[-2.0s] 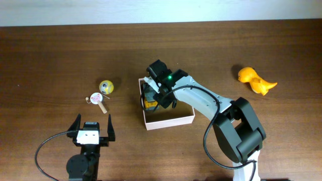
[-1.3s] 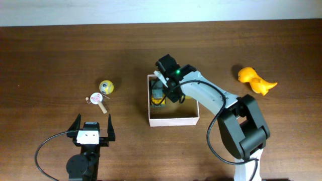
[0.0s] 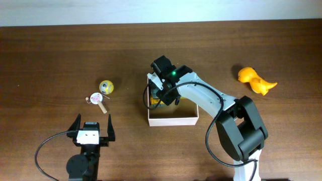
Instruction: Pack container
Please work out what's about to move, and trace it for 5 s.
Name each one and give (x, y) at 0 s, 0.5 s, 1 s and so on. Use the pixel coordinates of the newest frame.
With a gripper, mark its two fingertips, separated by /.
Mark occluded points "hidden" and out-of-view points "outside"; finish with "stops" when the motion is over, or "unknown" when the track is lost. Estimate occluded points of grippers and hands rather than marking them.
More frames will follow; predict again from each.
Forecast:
robot's left gripper: (81, 114)/(109, 115) (81, 114)/(109, 115) (81, 114)/(109, 115) (81, 114)/(109, 115) (81, 114)/(108, 115) (68, 104)/(97, 101) (91, 90)/(114, 88) (87, 83)/(110, 84) (94, 84)/(115, 87) (98, 85)/(116, 88) (97, 85)/(115, 88)
robot's right gripper: (166, 96)/(169, 94) (167, 93)/(172, 87) (165, 84)/(173, 77) (192, 65)/(208, 61) (222, 67)/(248, 69) stops

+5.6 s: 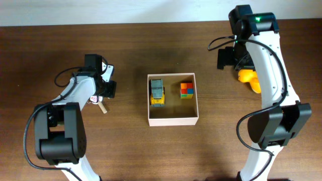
robot's left gripper: (101, 90)/(113, 92) (101, 81)/(110, 83) (121, 63)/(130, 66) (159, 72)/(167, 79) (165, 85)/(172, 92) (164, 80)/(177, 90) (153, 73)/(172, 84) (123, 63)/(147, 68) (81, 68)/(106, 64) (66, 76)/(91, 69) (63, 71)/(88, 64)
robot's right gripper: (223, 68)/(250, 70) (223, 68)/(250, 70) (223, 69)/(250, 70) (223, 69)/(250, 70) (223, 69)/(250, 70) (223, 69)/(250, 70) (223, 69)/(250, 70) (223, 68)/(250, 69) (223, 65)/(249, 67) (248, 64)/(275, 71) (263, 64)/(289, 73)

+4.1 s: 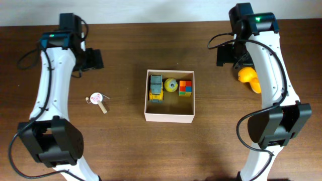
orange toy dinosaur: (257, 81) (257, 81) (257, 81) (257, 81) (256, 81) (254, 81) (244, 72) (232, 62) (200, 61) (178, 76) (172, 94)
robot's left gripper: (73, 71)/(98, 66) (66, 76)/(91, 69) (59, 71)/(84, 63) (51, 73)/(75, 65) stops
robot's right gripper: (223, 64)/(249, 66) (260, 66)/(286, 74) (259, 63)/(284, 71) (252, 70)/(269, 75) (245, 81)/(258, 84) (251, 82)/(252, 82) (246, 83)/(246, 83) (235, 65)/(235, 65) (201, 61)/(201, 61) (182, 78)/(182, 78) (170, 99)/(170, 99)

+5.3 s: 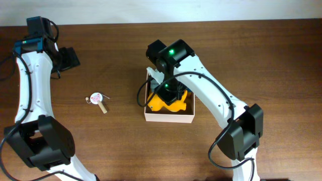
robot's left gripper: (50, 72)/(75, 63) (50, 72)/(75, 63) (50, 71)/(75, 62) (56, 80)/(80, 71) (89, 98)/(111, 90) (96, 109)/(116, 100) (98, 109)/(115, 97) (98, 109)/(115, 96) (98, 112)/(112, 102) (102, 108)/(107, 104) (102, 107)/(106, 105)
robot's right gripper: (170, 101)/(170, 101) (168, 101)/(172, 98) (168, 102)/(173, 97) (197, 49)/(216, 45) (257, 38)/(284, 45) (254, 39)/(280, 46) stops

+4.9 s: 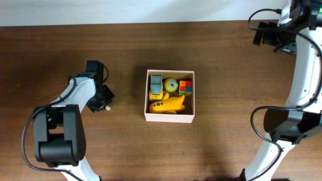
small rattle drum with wooden handle: (100, 101) (104, 99) (105, 98) (105, 99) (105, 99) (103, 99) (102, 99) (105, 97) (124, 70) (154, 69) (165, 78)
robot's left gripper: (102, 107)/(106, 105) (106, 107)/(109, 104) (107, 108)/(114, 105) (103, 106)/(111, 101) (102, 108)/(111, 101) (103, 107)/(107, 104) (101, 104)/(103, 103) (106, 103)/(108, 102) (123, 74)/(124, 74) (152, 74)/(154, 74) (161, 82)/(163, 84)

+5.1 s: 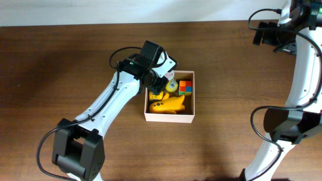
small rattle drum with wooden handle: (167, 79) (177, 86) (177, 91) stops
robot's left gripper: (160, 82)/(162, 84) (169, 87)/(171, 89) (170, 85)/(172, 93) (168, 77)/(174, 100) (169, 71)/(180, 91) (109, 40)/(135, 46) (53, 71)/(80, 61) (53, 72)/(79, 61) (53, 72)/(79, 61) (39, 68)/(69, 54) (46, 76)/(74, 64)
robot's right gripper: (253, 41)/(280, 48) (253, 41)/(280, 48) (253, 41)/(280, 48) (253, 41)/(280, 48) (253, 41)/(280, 48) (253, 42)/(280, 49) (253, 46)/(280, 52) stops

